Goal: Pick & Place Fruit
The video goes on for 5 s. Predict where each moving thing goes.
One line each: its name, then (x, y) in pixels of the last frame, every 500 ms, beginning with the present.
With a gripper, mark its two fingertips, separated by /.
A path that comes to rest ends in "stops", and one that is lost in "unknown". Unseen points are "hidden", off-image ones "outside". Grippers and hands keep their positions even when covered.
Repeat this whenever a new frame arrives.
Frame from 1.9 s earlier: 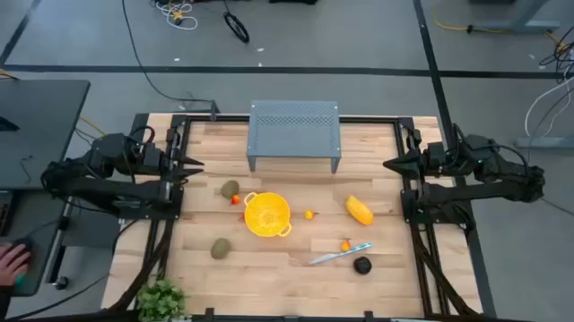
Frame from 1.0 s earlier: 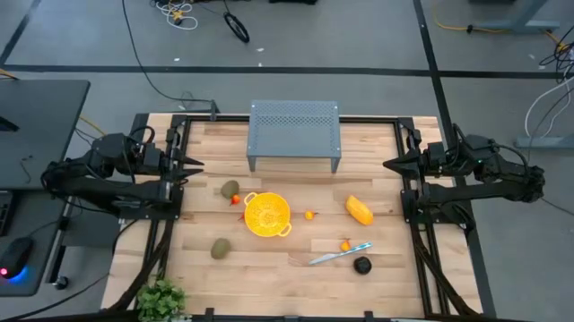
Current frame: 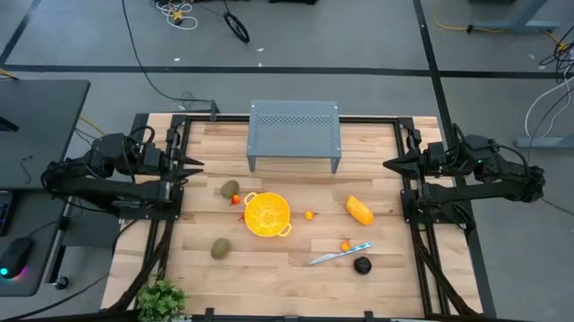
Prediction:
robot's left gripper: (206, 165)/(205, 170) (206, 165)/(205, 170) (210, 163)/(209, 168) (227, 170)/(225, 176) (239, 172)/(238, 177) (236, 195)/(233, 200) (236, 195)/(233, 200) (240, 200)/(237, 205) (246, 213)/(243, 217) (247, 221)/(244, 224) (253, 212)/(243, 224)

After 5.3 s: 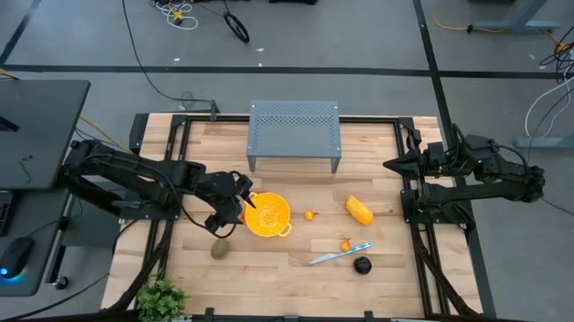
robot's left gripper: (255, 208)/(243, 223) (252, 215)/(238, 229) (250, 217)/(237, 231) (255, 218)/(242, 231) (257, 216)/(244, 229) (261, 218)/(247, 232) (260, 223)/(247, 236) (260, 223)/(246, 234) (260, 222)/(247, 234) (257, 226)/(248, 233) (255, 228)/(250, 232)

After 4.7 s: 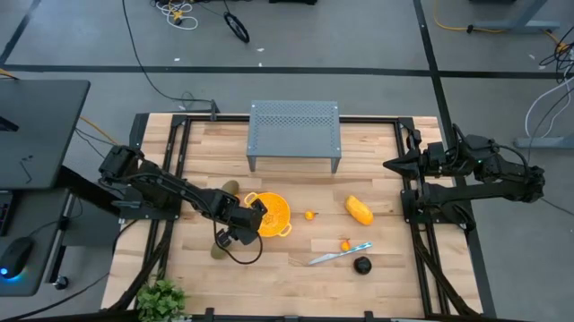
yellow colander: (267, 215) (267, 214) (268, 214) (268, 214) (268, 214) (269, 212) (270, 208) (274, 202) (277, 190) (274, 174) (274, 139)
robot's left gripper: (256, 227)/(249, 233) (255, 228)/(251, 231) (254, 228)/(253, 228) (254, 228)/(253, 228) (254, 228)/(253, 228) (255, 228)/(255, 229) (256, 225)/(255, 225) (258, 220)/(257, 221) (261, 210)/(261, 210) (261, 194)/(261, 194) (269, 161)/(269, 162)

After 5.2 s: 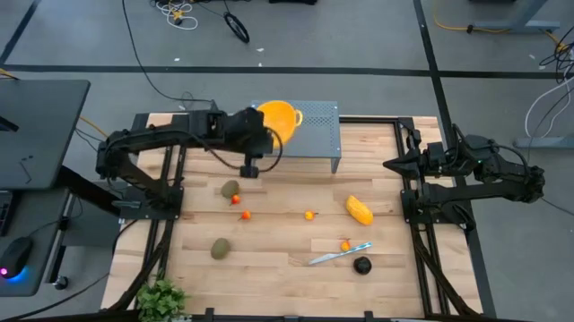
yellow colander: (274, 124) (278, 123) (282, 116) (285, 105) (288, 100) (289, 101) (291, 103) (296, 104) (297, 106) (293, 107) (289, 107)
robot's left gripper: (272, 148)/(271, 149) (275, 145)/(275, 146) (281, 137)/(281, 138) (285, 128)/(285, 129) (286, 123)/(286, 124) (286, 125)/(286, 126) (287, 126)/(287, 127) (292, 129)/(292, 130) (294, 127)/(294, 128) (287, 128)/(287, 128) (287, 131)/(287, 131)

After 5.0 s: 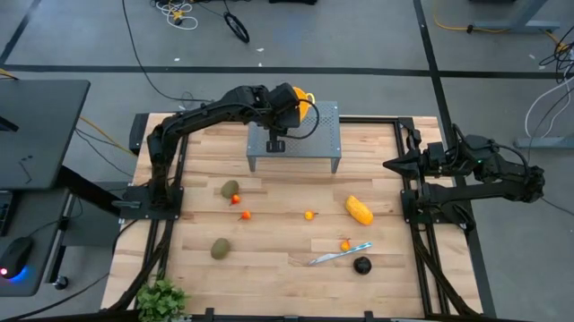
yellow colander: (289, 107) (289, 118) (299, 120) stops
robot's left gripper: (287, 131)/(287, 131) (286, 139)/(286, 139) (294, 141)/(294, 142) (294, 140)/(294, 141) (294, 140)/(294, 141) (294, 141)/(294, 141) (294, 140)/(294, 141) (292, 141)/(292, 142) (293, 138)/(292, 148) (293, 133)/(292, 148) (296, 126)/(295, 141)

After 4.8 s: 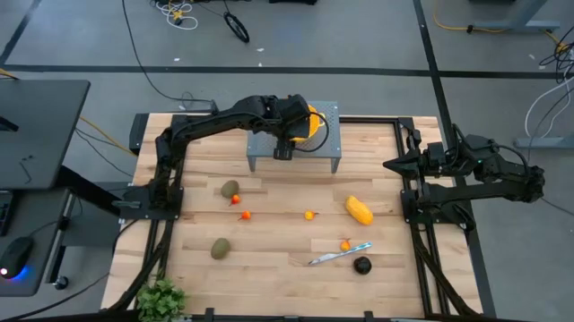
robot's left gripper: (295, 127)/(294, 141) (298, 129)/(296, 144) (299, 134)/(298, 149) (298, 145)/(296, 161) (297, 152)/(294, 168) (293, 154)/(290, 170) (272, 144)/(271, 160) (254, 129)/(255, 145) (238, 124)/(241, 140) (231, 123)/(233, 140) (229, 124)/(231, 141)

